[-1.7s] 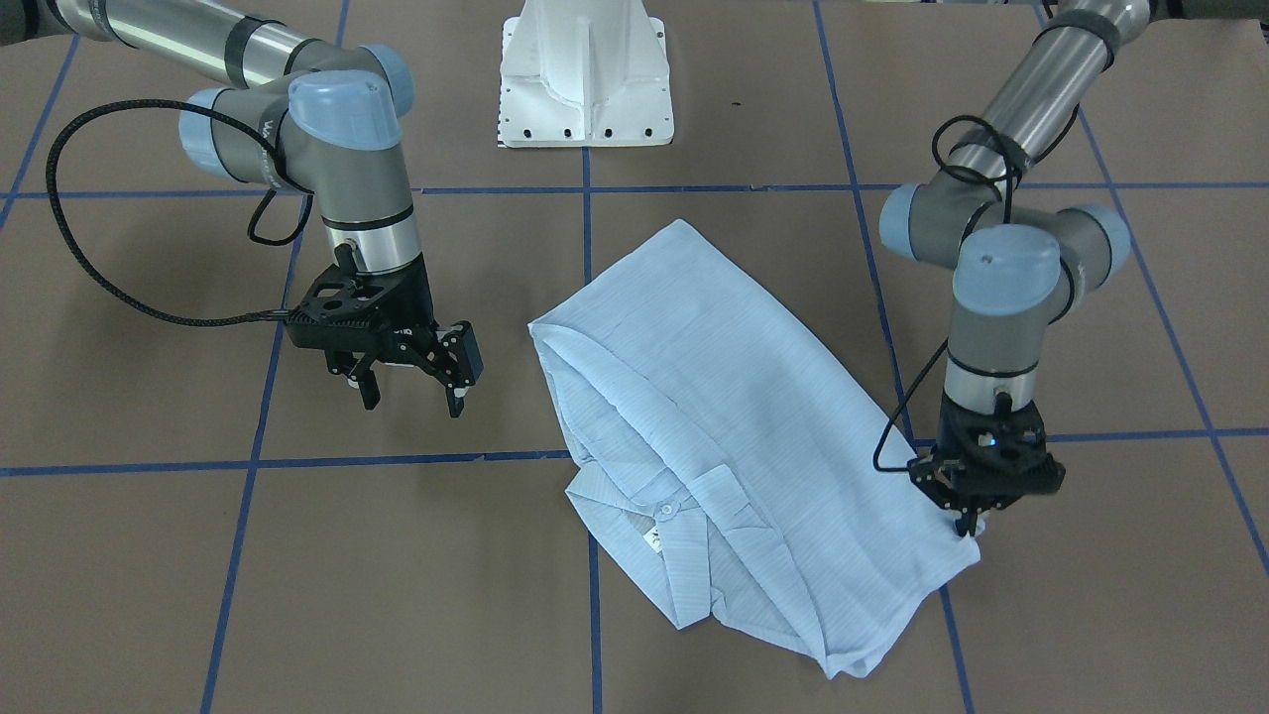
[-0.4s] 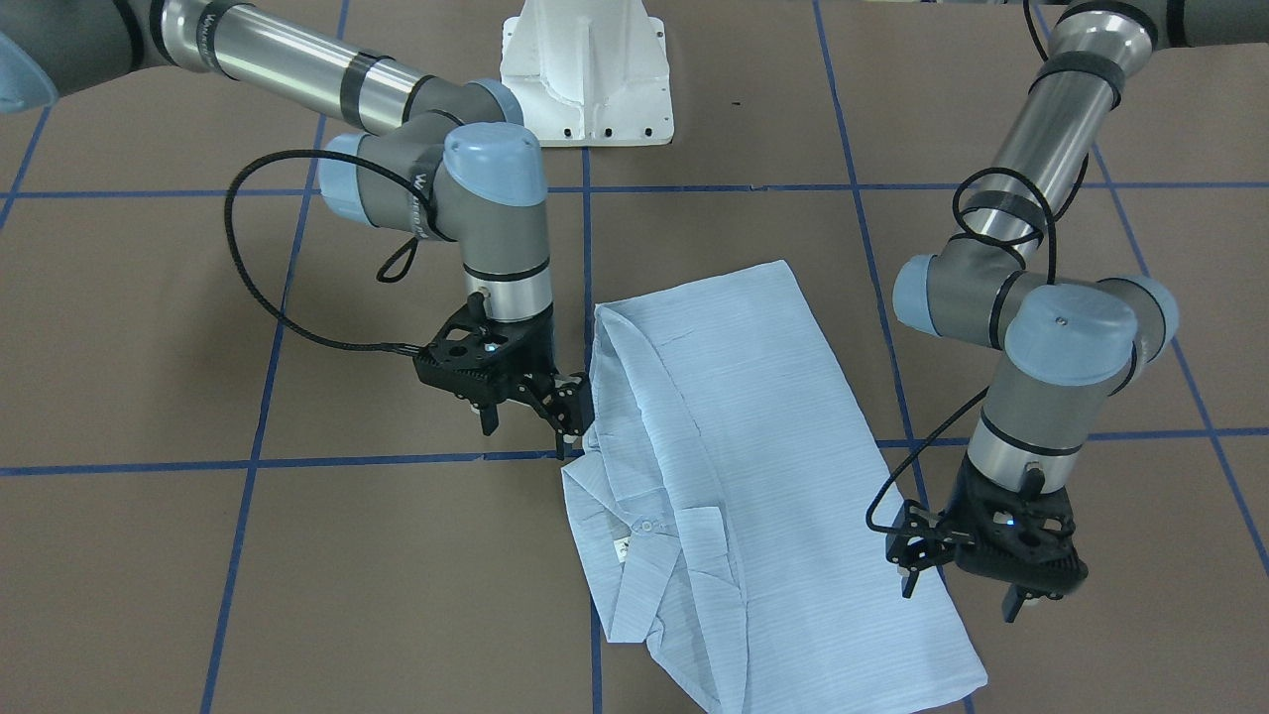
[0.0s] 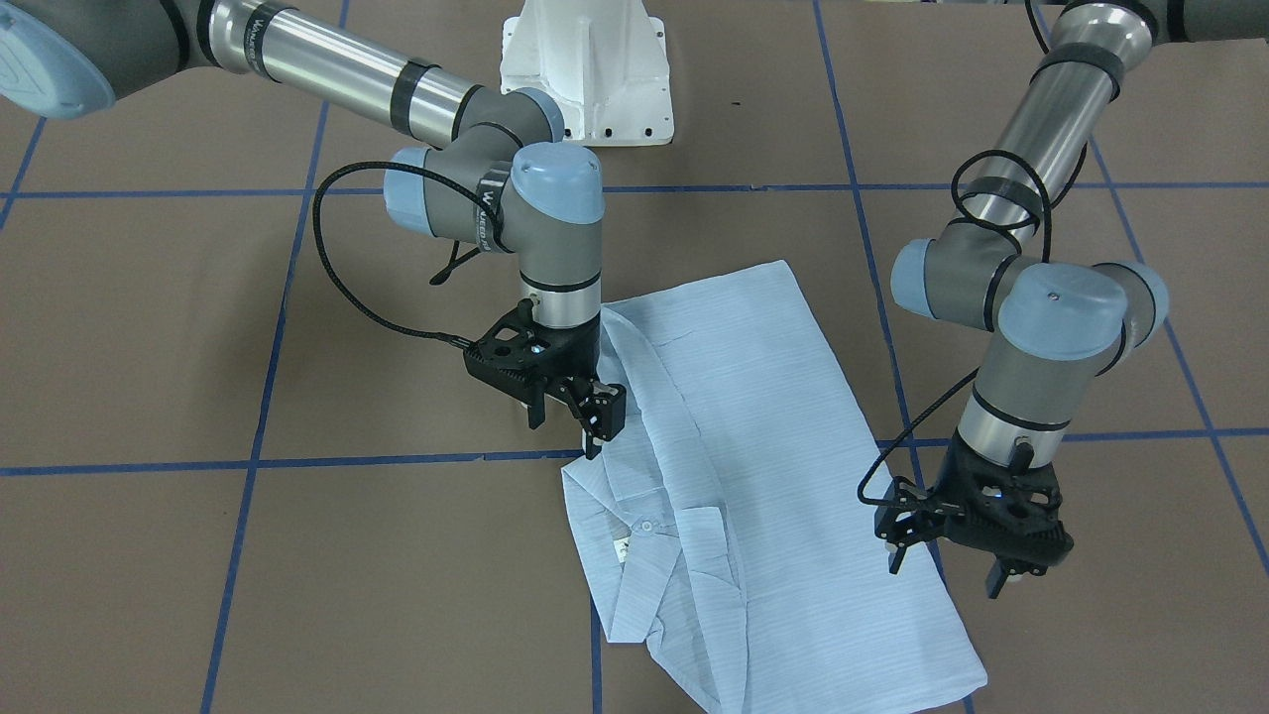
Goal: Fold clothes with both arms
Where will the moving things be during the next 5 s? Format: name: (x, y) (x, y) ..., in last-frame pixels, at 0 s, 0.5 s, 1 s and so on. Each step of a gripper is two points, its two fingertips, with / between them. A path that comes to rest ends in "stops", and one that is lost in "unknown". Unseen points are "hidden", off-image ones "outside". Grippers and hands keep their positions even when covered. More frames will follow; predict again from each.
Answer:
light blue shirt: (757, 504) (758, 504) (759, 504) (759, 504) (745, 500) (686, 487) (640, 476) stops
robot's left gripper: (985, 593)/(895, 569) (982, 583)/(894, 560) (984, 579)/(896, 556) (984, 577)/(896, 554) (983, 577)/(895, 553) (979, 575)/(891, 551) (977, 574)/(889, 550) (980, 554)/(895, 530) stops
robot's right gripper: (591, 454)/(538, 426) (594, 468)/(553, 445) (601, 490)/(563, 469) (593, 488)/(570, 475) (582, 466)/(579, 465) (496, 402)/(493, 401) (502, 388)/(476, 379) (584, 364)/(514, 350) (607, 321)/(538, 319) (596, 290)/(533, 295) (592, 280)/(531, 286)

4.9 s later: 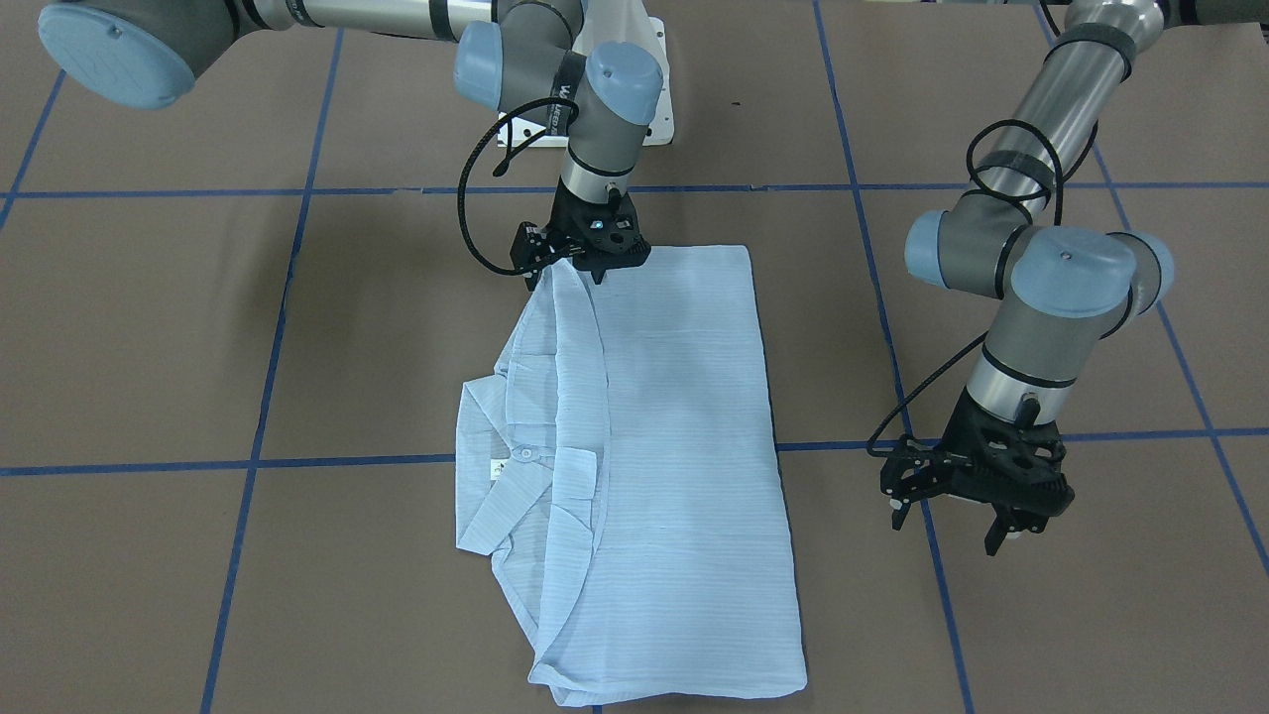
robot's left gripper: (984, 550)/(898, 526) (984, 550)/(898, 526) (980, 548)/(895, 524) (979, 548)/(894, 524) (972, 541)/(888, 518) (875, 422)/(802, 401) (790, 289)/(729, 269) (771, 265)/(713, 254) (762, 268)/(720, 262) (752, 267)/(724, 263) (747, 262)/(719, 259)
robot's right gripper: (593, 280)/(532, 286) (583, 285)/(523, 292) (544, 305)/(483, 311) (461, 288)/(394, 291) (468, 271)/(395, 274) (528, 253)/(453, 259) (530, 257)/(462, 253) stops

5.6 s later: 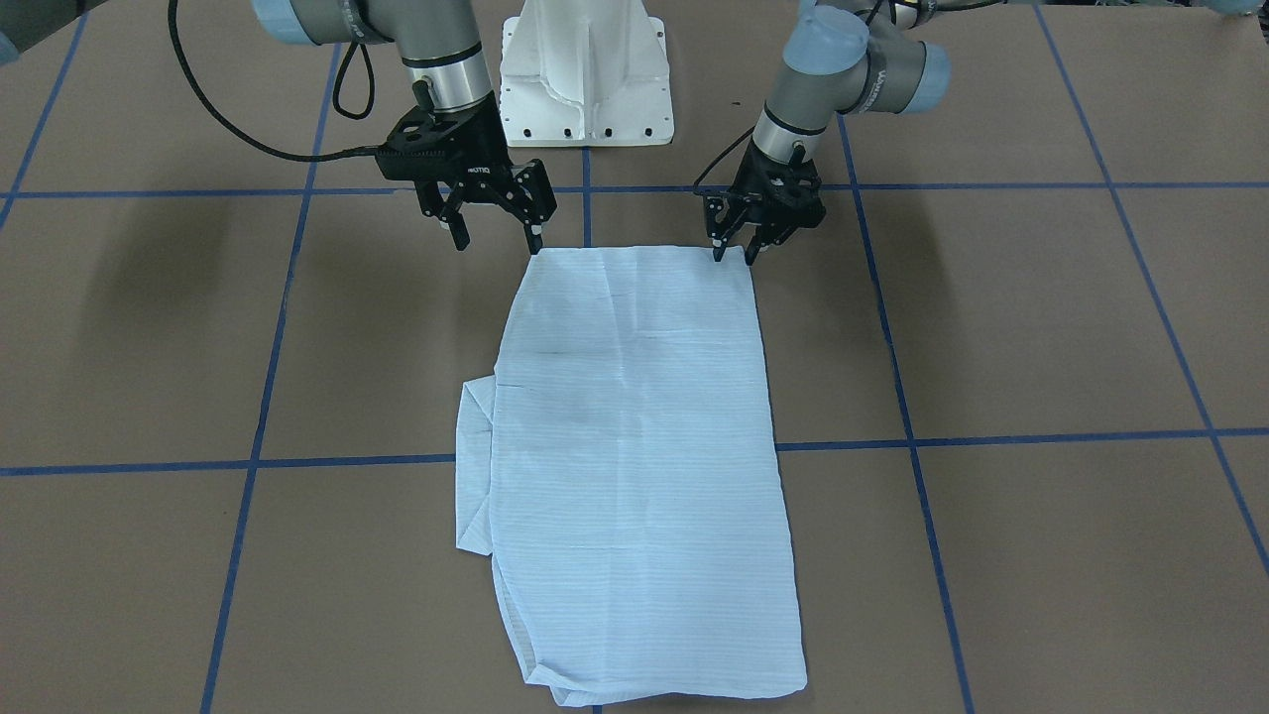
light blue shirt: (637, 474) (637, 474) (637, 474) (637, 474) (637, 474) (637, 474) (637, 474) (637, 474) (637, 474) (637, 474) (628, 433)
robot's left gripper: (746, 262)/(716, 259) (750, 263)/(719, 259) (744, 262)/(720, 260) (730, 260)/(729, 260) (727, 259)/(726, 259) (724, 258)/(724, 258) (724, 258)/(723, 258) (724, 258)/(724, 258) (725, 258)/(724, 258) (724, 258)/(723, 258) (708, 238)/(708, 238)
robot's right gripper: (535, 252)/(468, 248) (537, 250)/(470, 247) (538, 249)/(471, 246) (545, 243)/(483, 236) (559, 239)/(519, 222) (584, 253)/(550, 233) (598, 263)/(564, 241) (602, 270)/(569, 247) (600, 273)/(576, 256) (590, 268)/(590, 268) (575, 260)/(575, 260)

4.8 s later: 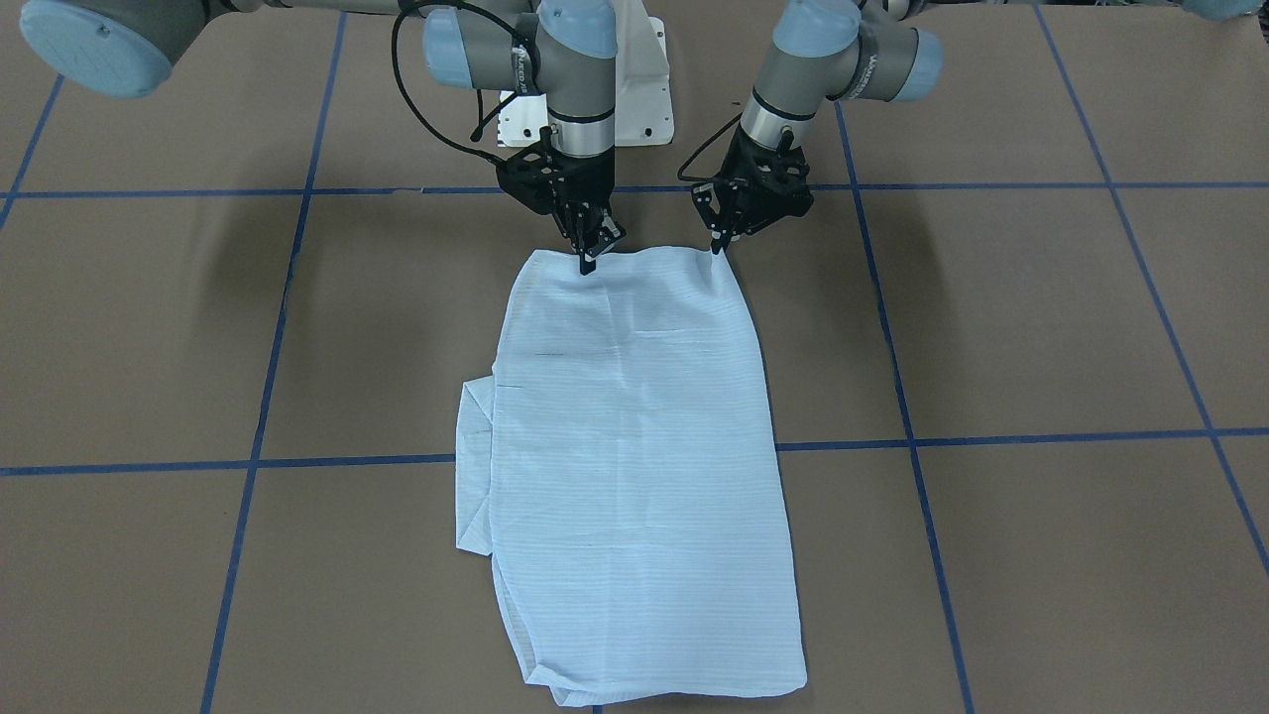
light blue shirt: (637, 474) (619, 388) (602, 302) (598, 296) (600, 325) (602, 347) (606, 358) (609, 369) (612, 376) stops
robot's left gripper: (716, 252)/(716, 252) (696, 207)/(696, 207) (673, 78)/(673, 78) (675, 55)/(675, 55) (673, 123)/(673, 123) (708, 253)/(708, 253) (719, 365)/(718, 365) (739, 413)/(738, 413) (766, 430)/(755, 430) (812, 400)/(741, 388) (880, 315)/(801, 295)
robot's right gripper: (586, 271)/(586, 270) (556, 219)/(556, 219) (532, 111)/(532, 110) (529, 120)/(528, 120) (547, 196)/(547, 196) (557, 295)/(557, 295) (579, 381)/(578, 380) (576, 421)/(575, 421) (593, 448)/(562, 435) (602, 455)/(531, 429) (423, 438)/(338, 422)

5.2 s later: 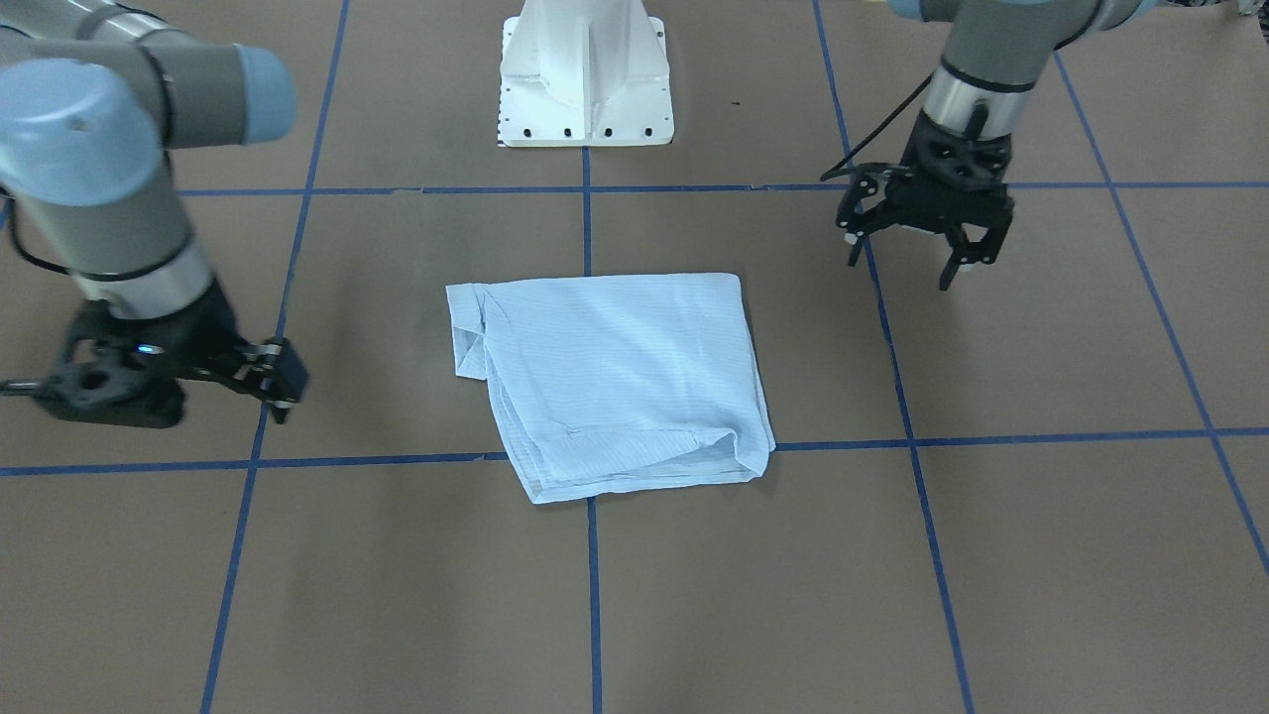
robot's left gripper: (941, 287)/(858, 265) (1210, 252)/(1113, 230) outside/(1264, 216) outside outside stops
robot's right gripper: (284, 416)/(187, 407) outside outside outside outside stops

